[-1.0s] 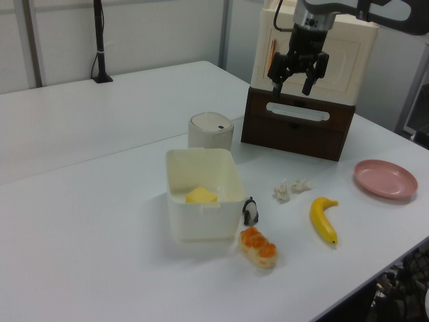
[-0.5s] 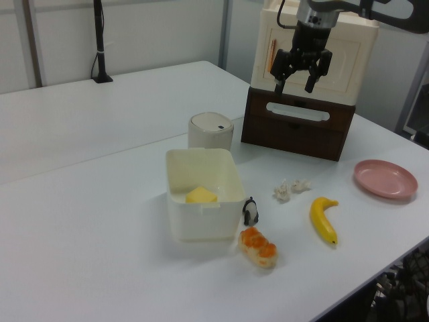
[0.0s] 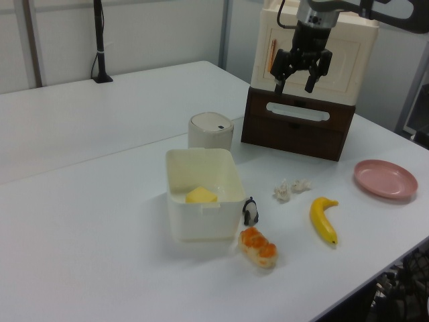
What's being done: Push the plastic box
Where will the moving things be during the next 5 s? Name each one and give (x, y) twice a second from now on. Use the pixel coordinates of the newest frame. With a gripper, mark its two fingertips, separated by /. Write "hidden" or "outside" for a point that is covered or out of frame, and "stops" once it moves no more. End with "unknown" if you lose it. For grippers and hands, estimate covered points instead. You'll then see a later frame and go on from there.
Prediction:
white plastic box: (204, 194) (204, 194) (204, 194) (204, 194) (204, 194) (204, 194) (204, 194) (204, 194) (202, 193) (192, 192) (180, 190)
yellow block: (201, 198) (201, 198) (201, 198) (201, 198) (201, 198) (201, 198) (201, 198) (201, 198) (199, 198) (191, 196) (181, 194)
gripper: (307, 92)/(279, 94) (308, 92)/(279, 94) (305, 92)/(281, 97) (296, 109)/(291, 121) (273, 142)/(275, 160) (266, 160)/(270, 179) (254, 171)/(258, 190) (252, 171)/(254, 190) (245, 172)/(245, 192) (240, 169)/(237, 189) (229, 168)/(223, 188)

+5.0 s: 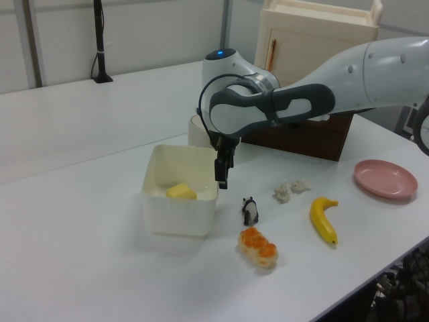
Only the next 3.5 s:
white plastic box: (181, 190) (170, 187) (164, 186) stops
yellow block: (181, 195) (172, 192) (166, 190) stops
gripper: (230, 168)/(224, 188) (221, 164)/(213, 183) (216, 162)/(207, 181) (230, 136)/(219, 154) (288, 90)/(264, 100) (291, 89)/(261, 92) (300, 89)/(270, 91) (299, 89)/(270, 91)

